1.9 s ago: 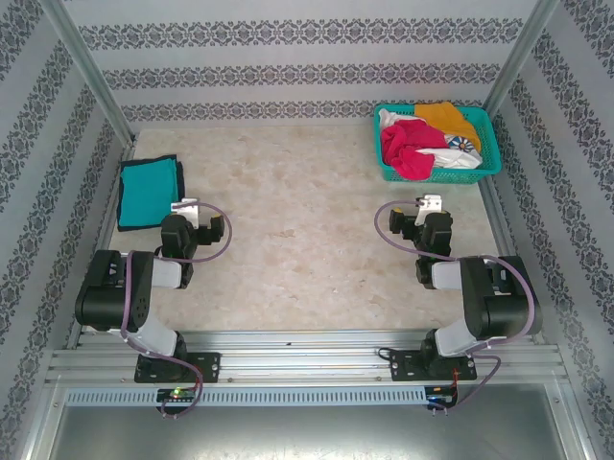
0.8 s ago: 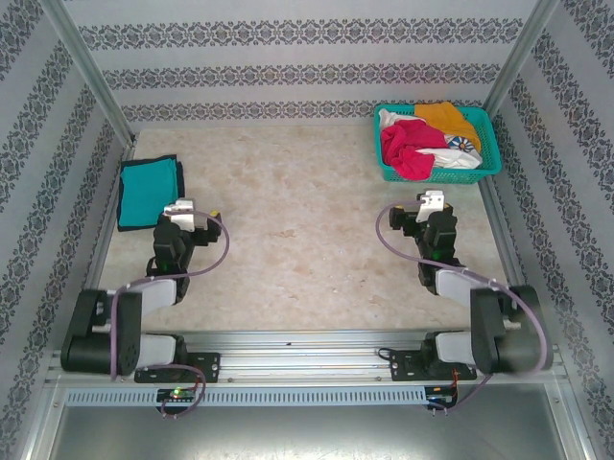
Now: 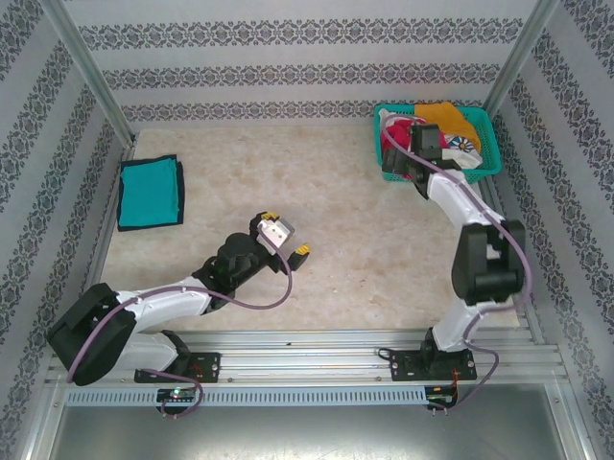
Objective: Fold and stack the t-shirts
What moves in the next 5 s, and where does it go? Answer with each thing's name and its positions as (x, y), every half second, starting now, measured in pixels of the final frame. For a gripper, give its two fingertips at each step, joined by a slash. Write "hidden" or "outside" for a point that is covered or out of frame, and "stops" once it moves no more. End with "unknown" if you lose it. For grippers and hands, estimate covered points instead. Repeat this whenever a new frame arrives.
red t-shirt: (411, 149) (411, 148) (392, 127) (375, 134) (351, 167) (304, 189) (265, 211) (263, 210) (263, 210) (260, 215) (253, 229)
robot's left gripper: (280, 218)/(306, 244) (278, 224)/(305, 249) (292, 216)/(319, 241) (304, 199)/(331, 223) (299, 203)/(327, 225) (251, 209)/(284, 226) (233, 235)/(267, 241) (264, 222)/(297, 215) (296, 224)/(319, 214) (303, 217)/(303, 217) (249, 230)/(249, 230)
robot's right gripper: (393, 158)/(424, 163) (408, 152)/(408, 152) (413, 53)/(413, 53) (412, 19)/(412, 19) (361, 85)/(361, 85) (268, 116)/(268, 116) (269, 127)/(299, 120) (328, 184)/(354, 187) (358, 187)/(384, 193) (363, 194)/(389, 200) (335, 207)/(361, 211)

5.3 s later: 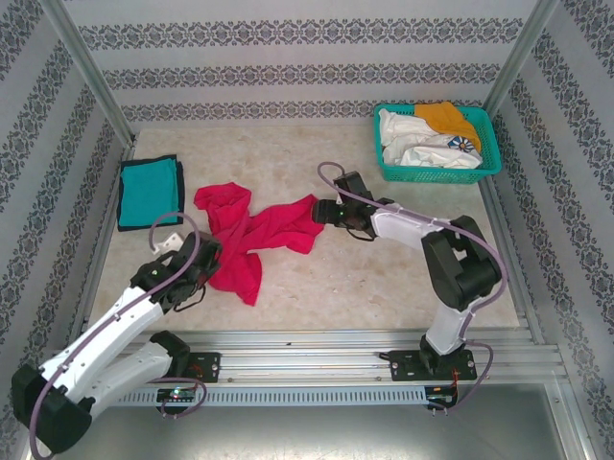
red t-shirt: (248, 237) (245, 241) (241, 245) (238, 245) (268, 221) (287, 217) (295, 205) (287, 199) (282, 229) (287, 234) (287, 234)
robot's left gripper: (203, 263)/(203, 263) (189, 280)/(189, 280) (187, 279)/(187, 279) (189, 276)/(189, 276) (215, 196)/(215, 196) (208, 193)/(208, 193) (191, 159)/(191, 159) (160, 139)/(160, 139) (200, 161)/(218, 151) (195, 209)/(225, 192) (219, 263)/(232, 252)
robot's right gripper: (318, 213)/(340, 216) (303, 231)/(324, 234) (290, 263)/(307, 263) (292, 257)/(292, 257) (363, 189)/(363, 189) (391, 196)/(391, 196) (413, 174)/(413, 174) (429, 192)/(429, 191) (387, 205)/(387, 205) (388, 214)/(388, 214) (389, 225)/(389, 225)

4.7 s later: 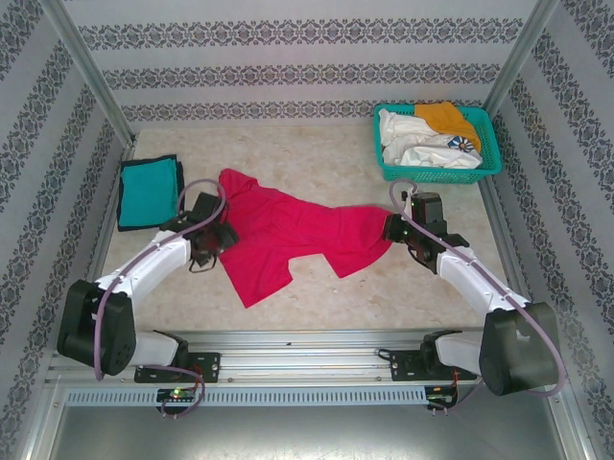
red t-shirt: (287, 234) (287, 234) (287, 234) (287, 234) (289, 234) (291, 232) (299, 221) (291, 233) stops
robot's left gripper: (209, 251)/(230, 238) (223, 266)/(234, 255) (222, 270)/(238, 255) (224, 273)/(235, 261) (229, 278)/(233, 274) (230, 263)/(230, 263) (206, 210)/(206, 210) (198, 249)/(198, 249) (199, 251)/(199, 251) stops
robot's right gripper: (389, 222)/(389, 222) (389, 225)/(389, 225) (389, 225)/(389, 225) (389, 225)/(389, 225) (389, 226)/(389, 226) (399, 227)/(399, 227) (403, 189)/(403, 189) (384, 248)/(405, 258) (384, 250)/(403, 260) (391, 233)/(409, 244) (394, 273)/(403, 284)

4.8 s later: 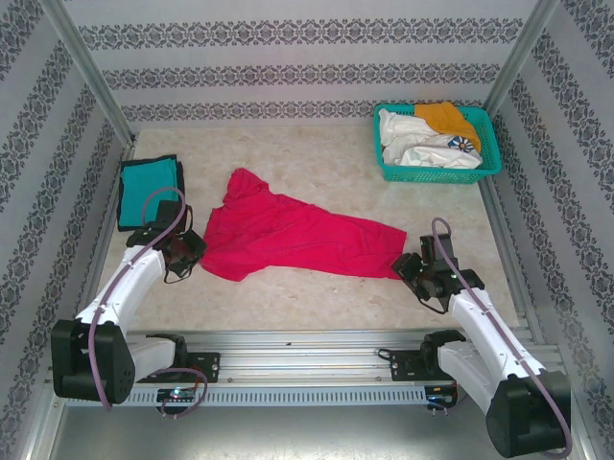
red t-shirt: (288, 237) (288, 237) (288, 237) (288, 236) (288, 235) (302, 222) (301, 210) (291, 158) (286, 77) (283, 153) (293, 180)
robot's left gripper: (198, 256)/(198, 256) (199, 260)/(199, 260) (200, 263)/(200, 263) (195, 274)/(208, 262) (211, 266)/(211, 266) (199, 215)/(199, 215) (158, 154)/(158, 154) (170, 125)/(170, 125) (119, 22)/(119, 22) (147, 124)/(147, 124) (115, 98)/(115, 98)
robot's right gripper: (397, 266)/(408, 278) (392, 274)/(400, 284) (395, 271)/(402, 278) (401, 273)/(401, 273) (400, 271)/(400, 271) (411, 218)/(411, 218) (448, 160)/(448, 160) (421, 122)/(421, 122) (451, 25)/(451, 25) (439, 129)/(439, 129) (465, 111)/(465, 111)

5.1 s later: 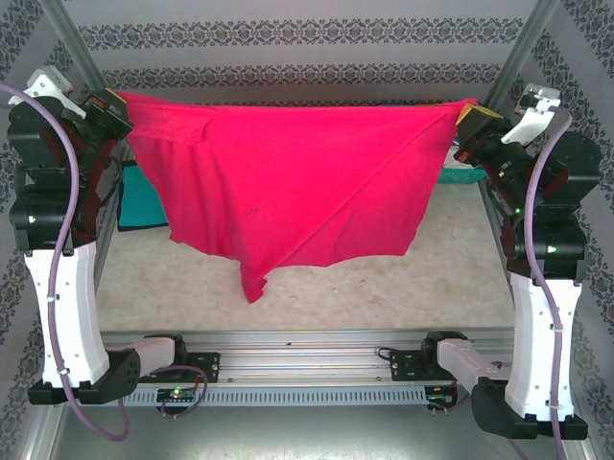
red t-shirt: (293, 180) (288, 155) (287, 174) (285, 195) (283, 221) (283, 221) (283, 218) stops
robot's left gripper: (111, 96)/(111, 96) (135, 67)/(135, 67) (122, 60)/(122, 60) (187, 245)/(187, 245) (190, 270)/(192, 269) (169, 254)/(196, 230) (208, 243)/(232, 223) (209, 226)/(233, 207) (198, 270)/(207, 262) (207, 285)/(207, 285) (212, 289)/(212, 289)
robot's right gripper: (468, 107)/(468, 107) (441, 71)/(441, 71) (450, 57)/(450, 57) (393, 242)/(393, 242) (392, 270)/(392, 270) (375, 244)/(402, 254) (345, 233)/(371, 241) (349, 210)/(374, 220) (330, 209)/(356, 215) (322, 214)/(348, 219) (325, 213)/(351, 219)

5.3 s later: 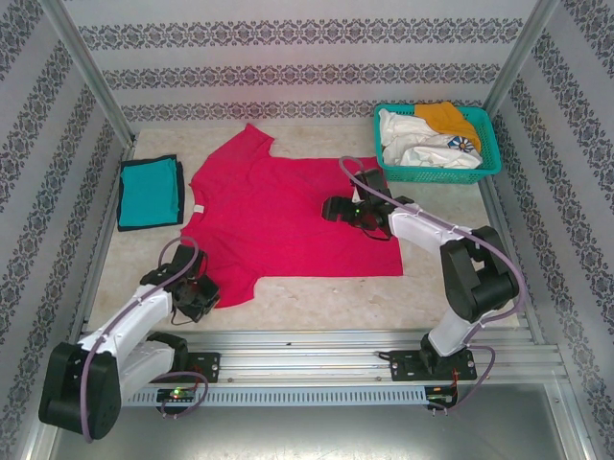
red t-shirt: (284, 216) (278, 230) (278, 230) (282, 225) (289, 218) stops
robot's left gripper: (215, 303)/(215, 303) (208, 331)/(213, 324) (207, 265)/(220, 253) (217, 230)/(229, 220) (221, 219)/(239, 205) (194, 240)/(220, 218) (199, 300)/(216, 277) (204, 293)/(217, 278) (206, 284)/(215, 275) (209, 293)/(217, 284) (213, 283)/(213, 283)
robot's right gripper: (328, 211)/(354, 217) (327, 212)/(352, 219) (328, 211)/(352, 219) (347, 201)/(370, 213) (348, 192)/(370, 205) (339, 199)/(364, 208) (344, 209)/(370, 218) (342, 211)/(367, 218) (342, 212)/(367, 219) stops

